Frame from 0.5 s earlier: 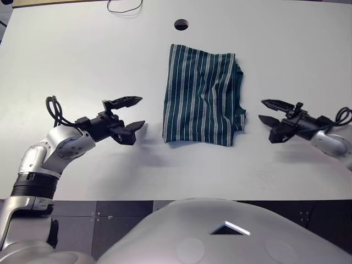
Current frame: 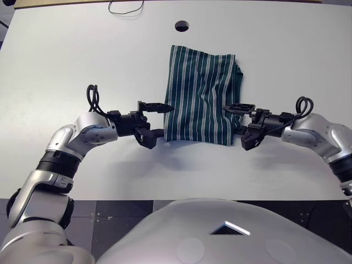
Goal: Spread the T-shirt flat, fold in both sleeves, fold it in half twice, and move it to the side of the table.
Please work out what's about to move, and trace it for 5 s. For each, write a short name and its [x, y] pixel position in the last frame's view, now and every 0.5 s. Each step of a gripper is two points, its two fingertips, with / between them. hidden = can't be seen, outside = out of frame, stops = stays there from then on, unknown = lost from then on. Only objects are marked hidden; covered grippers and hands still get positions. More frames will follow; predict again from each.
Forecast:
green striped T-shirt: [202, 96] [203, 95] [203, 94] [203, 92] [205, 90] [206, 87] [207, 84] [207, 81] [223, 75] [297, 68] [341, 84]
left gripper: [174, 108]/[172, 131] [175, 112]/[174, 127] [176, 116]/[175, 123] [176, 111]/[177, 115] [173, 93]/[178, 103] [171, 75]/[180, 90] [157, 58]/[174, 76] [126, 43]/[158, 57] [101, 32]/[144, 42] [93, 40]/[138, 43] [79, 56]/[122, 52]
right gripper: [223, 108]/[226, 127] [224, 110]/[226, 123] [225, 113]/[226, 119] [227, 107]/[227, 111] [231, 89]/[228, 100] [236, 70]/[230, 88] [232, 60]/[224, 81] [218, 63]/[207, 83] [222, 63]/[211, 80] [297, 61]/[291, 68] [340, 79]/[335, 82]

